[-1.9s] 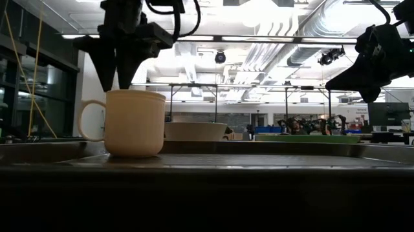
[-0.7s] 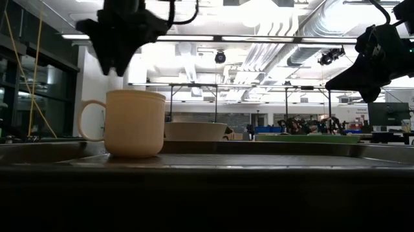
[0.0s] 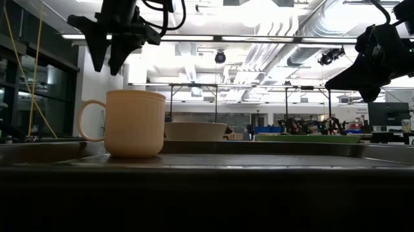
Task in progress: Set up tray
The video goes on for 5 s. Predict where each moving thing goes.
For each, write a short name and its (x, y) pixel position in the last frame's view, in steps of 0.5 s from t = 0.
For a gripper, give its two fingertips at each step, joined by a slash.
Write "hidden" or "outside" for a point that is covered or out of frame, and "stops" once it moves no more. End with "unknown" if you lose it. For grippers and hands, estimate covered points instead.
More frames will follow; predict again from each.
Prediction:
robot's left gripper: (98, 71)/(113, 75) (121, 80)/(135, 82) (141, 88)/(153, 87) (142, 91)/(155, 90) (140, 92)/(151, 91) (136, 94)/(147, 93) (135, 95)/(145, 94) (139, 113)/(149, 110) (144, 122)/(154, 118) (147, 129)/(157, 124) (157, 126)/(166, 121)
robot's right gripper: (327, 86)/(327, 86) (326, 86)/(326, 86) (326, 86)/(326, 86) (326, 87)/(326, 87) (326, 87)/(326, 87) (326, 86)/(326, 86) (325, 81)/(325, 81) (325, 77)/(325, 77) (325, 73)/(325, 73) (327, 75)/(327, 75) (322, 88)/(322, 88)

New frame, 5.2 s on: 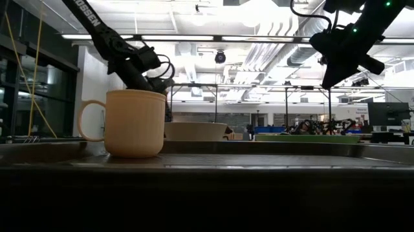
robot's left gripper: (164, 123)/(173, 117) (174, 94)/(180, 86) (172, 74)/(177, 64) (167, 53)/(171, 42) (162, 38)/(166, 27) (149, 37)/(152, 24) (138, 48)/(140, 36) (128, 56)/(129, 43) (121, 59)/(121, 46) (118, 67)/(117, 54) (116, 71)/(114, 57)
robot's right gripper: (323, 89)/(323, 89) (323, 89)/(323, 89) (335, 95)/(335, 95) (338, 103)/(338, 103) (339, 110)/(339, 110) (339, 110)/(339, 110) (345, 113)/(345, 113) (350, 114)/(353, 115) (349, 115)/(360, 116) (348, 118)/(360, 119) (350, 129)/(362, 129)

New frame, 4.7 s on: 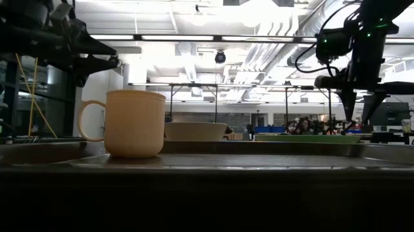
green plate: (308, 139) (308, 139) (309, 137) (311, 136) (321, 139) stops
robot's left gripper: (117, 67)/(116, 53) (115, 72)/(114, 59) (114, 70)/(112, 57) (113, 72)/(110, 58) (112, 73)/(110, 60) (112, 75)/(110, 62) stops
robot's right gripper: (349, 123)/(361, 124) (348, 130)/(360, 131) (347, 131)/(359, 131) (343, 134)/(355, 135) (342, 139)/(354, 141) (346, 135)/(358, 137) (355, 125)/(368, 128) (352, 120)/(365, 124) (349, 115)/(363, 120) (338, 115)/(350, 120) (339, 95)/(348, 98)

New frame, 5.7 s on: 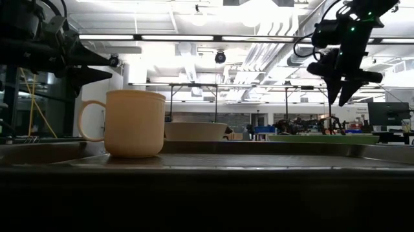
green plate: (323, 140) (323, 140) (323, 140) (323, 140) (323, 140) (323, 140) (323, 140) (323, 140) (323, 140) (320, 140) (314, 139)
robot's right gripper: (330, 105)/(338, 106) (332, 108)/(339, 108) (331, 116)/(339, 117) (336, 125)/(345, 125) (340, 129)/(349, 129) (343, 132)/(352, 131) (343, 137)/(353, 137) (339, 133)/(348, 133) (351, 133)/(361, 131) (352, 145)/(361, 144) (353, 144)/(354, 144)

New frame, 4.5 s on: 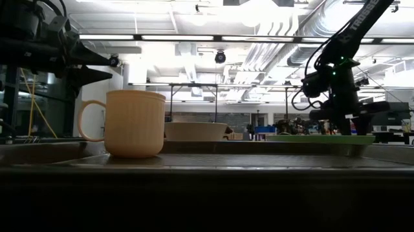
green plate: (320, 140) (314, 139) (313, 138) (312, 134) (317, 128) (313, 124) (309, 110) (304, 90) (294, 77) (286, 70) (286, 66)
robot's right gripper: (352, 145)/(361, 144) (353, 144)/(354, 144) (353, 144)/(353, 144) (357, 126)/(357, 126) (358, 114)/(358, 114) (355, 112)/(355, 112) (356, 106)/(356, 106) (355, 91)/(355, 91) (347, 82)/(347, 82) (341, 80)/(341, 80) (360, 75)/(360, 75)

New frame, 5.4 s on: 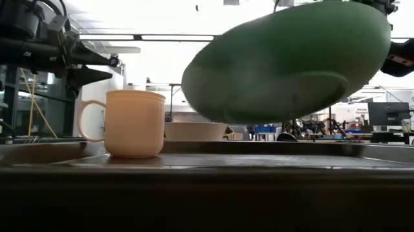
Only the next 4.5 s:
green plate: (286, 63) (285, 77) (283, 92) (280, 103) (274, 106) (266, 108) (256, 112) (248, 119) (244, 132) (243, 138)
robot's right gripper: (352, 86)/(352, 86) (349, 94)/(349, 94) (337, 108)/(337, 108) (336, 120)/(336, 120) (336, 119)/(336, 119) (327, 130)/(327, 130) (317, 129)/(317, 129) (318, 141)/(318, 141) (319, 143)/(319, 143) (322, 141)/(322, 142)

